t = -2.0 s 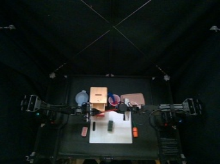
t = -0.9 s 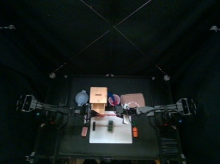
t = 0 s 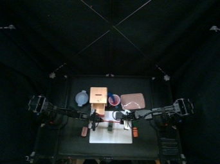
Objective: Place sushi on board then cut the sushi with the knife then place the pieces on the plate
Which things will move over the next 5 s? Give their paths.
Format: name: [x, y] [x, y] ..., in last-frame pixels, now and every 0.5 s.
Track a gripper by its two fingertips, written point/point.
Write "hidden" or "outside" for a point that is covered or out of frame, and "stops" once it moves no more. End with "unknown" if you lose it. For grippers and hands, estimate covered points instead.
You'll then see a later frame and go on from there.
red knife: [111, 122] [111, 120] [111, 117] [111, 116] [111, 119] [112, 122] [112, 123] [112, 123] [112, 123] [112, 123] [112, 125]
wooden drawer with red front: [98, 110] [98, 109] [98, 107] [98, 104] stops
robot's left gripper: [103, 121]/[103, 123] [103, 121]/[103, 123] [103, 116]/[103, 118] [104, 112]/[104, 113] [105, 117]/[104, 119] [106, 119]/[106, 121] [107, 121]/[106, 123] [107, 121]/[106, 123] [107, 122]/[106, 123] [108, 120]/[107, 121] [106, 125]/[106, 127]
robot's right gripper: [119, 122]/[119, 122] [119, 123]/[119, 122] [119, 121]/[119, 120] [119, 117]/[119, 116] [120, 124]/[120, 123] [122, 127]/[122, 127] [122, 127]/[122, 126] [122, 126]/[122, 126] [121, 125]/[121, 124] [122, 122]/[122, 121] [121, 129]/[121, 128]

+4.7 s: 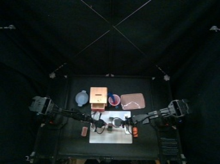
red knife: [112, 125] [112, 125] [111, 126] [111, 126] [111, 126] [111, 126] [110, 128] [110, 129] [110, 130] stops
dark green sushi piece: [110, 129] [110, 129] [110, 129] [110, 129] [110, 129] [110, 129] [110, 129] [110, 129] [109, 131] [109, 134] [109, 135]
robot's left gripper: [107, 123]/[106, 124] [106, 125]/[106, 126] [106, 124]/[106, 126] [106, 123]/[106, 125] [106, 124]/[106, 126] [106, 124]/[106, 125] [106, 126]/[105, 128] [106, 126]/[105, 128] [106, 126]/[105, 128] [105, 129]/[105, 130] [105, 129]/[105, 131]
robot's right gripper: [122, 126]/[122, 126] [121, 128]/[121, 128] [121, 127]/[121, 127] [121, 127]/[121, 126] [120, 128]/[120, 127] [121, 127]/[121, 126] [121, 129]/[121, 129] [120, 130]/[120, 129] [120, 130]/[120, 129] [119, 132]/[119, 132] [119, 133]/[119, 132]

